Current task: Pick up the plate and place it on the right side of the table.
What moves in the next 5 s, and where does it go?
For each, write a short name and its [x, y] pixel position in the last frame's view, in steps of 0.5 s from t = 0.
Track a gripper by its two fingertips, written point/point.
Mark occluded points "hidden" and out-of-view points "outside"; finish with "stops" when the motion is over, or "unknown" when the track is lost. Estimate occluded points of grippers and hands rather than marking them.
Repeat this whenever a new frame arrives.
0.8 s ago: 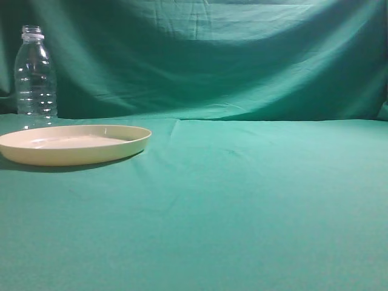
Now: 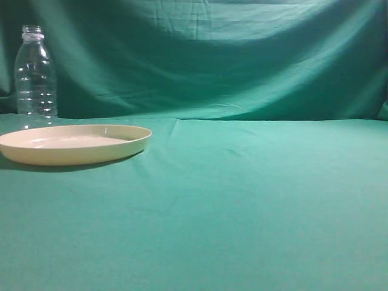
cream round plate: [75, 145] [75, 145] [75, 145] [75, 145] [75, 145] [73, 145] [72, 145] [136, 126] [243, 93] [336, 98] [362, 141]
black robot gripper: outside outside outside [353, 34]/[367, 38] [184, 69]/[195, 73] [164, 99]/[177, 103] [144, 130]/[159, 134] [195, 116]/[209, 119] [291, 73]/[302, 73] [353, 45]/[363, 44] outside

